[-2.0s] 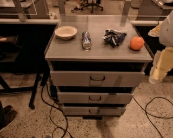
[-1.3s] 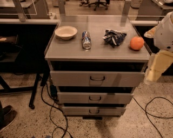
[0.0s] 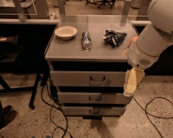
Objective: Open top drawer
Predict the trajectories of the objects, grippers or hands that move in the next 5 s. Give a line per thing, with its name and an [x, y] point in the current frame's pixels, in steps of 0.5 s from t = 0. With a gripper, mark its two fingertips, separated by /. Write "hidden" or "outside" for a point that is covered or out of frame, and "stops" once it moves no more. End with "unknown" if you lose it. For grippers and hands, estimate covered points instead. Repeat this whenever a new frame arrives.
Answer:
robot gripper with yellow fingers: [123, 53]/[128, 95] [115, 62]/[121, 100] [110, 67]/[116, 102] [108, 69]/[114, 103] [106, 71]/[112, 105] [100, 73]/[107, 106] [94, 74]/[101, 105] [94, 76]/[100, 105] [96, 77]/[101, 105] [99, 77]/[103, 105] [99, 78]/[104, 107]

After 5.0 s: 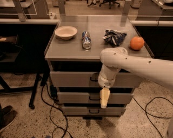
grey drawer with black handle: [97, 79] [98, 83] [98, 84] [98, 84] [98, 84] [98, 85] [98, 86] [98, 86] [99, 88] [99, 90] [99, 91]
robot gripper with yellow fingers: [99, 78]/[104, 107] [103, 83]/[109, 113] [103, 85]/[109, 115] [100, 86]/[107, 115] [99, 86]/[106, 116] [99, 88]/[106, 117] [99, 89]/[107, 119] [100, 90]/[108, 121] [101, 95]/[111, 128] [103, 100]/[114, 134] [103, 100]/[114, 135]

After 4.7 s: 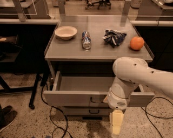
grey drawer with black handle: [99, 91] [99, 91] [99, 91] [99, 91] [99, 91] [99, 91] [99, 92] [99, 92] [99, 94] [100, 96] [100, 96]
robot gripper with yellow fingers: [104, 101]/[115, 137] [102, 100]/[114, 134] [101, 98]/[112, 131] [101, 98]/[111, 130] [100, 99]/[111, 132] [100, 100]/[111, 133] [101, 101]/[111, 134] [101, 102]/[111, 135] [102, 106]/[114, 137] [103, 109]/[117, 137] [103, 110]/[117, 137]

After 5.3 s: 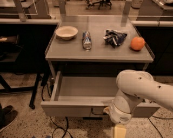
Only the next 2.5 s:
grey drawer with black handle: [100, 96] [100, 96] [100, 97] [100, 98] [101, 99] [101, 100]
robot gripper with yellow fingers: [104, 110]/[118, 137] [104, 111]/[118, 137] [104, 112]/[118, 137] [104, 114]/[120, 137] [105, 116]/[122, 137] [105, 118]/[123, 137]

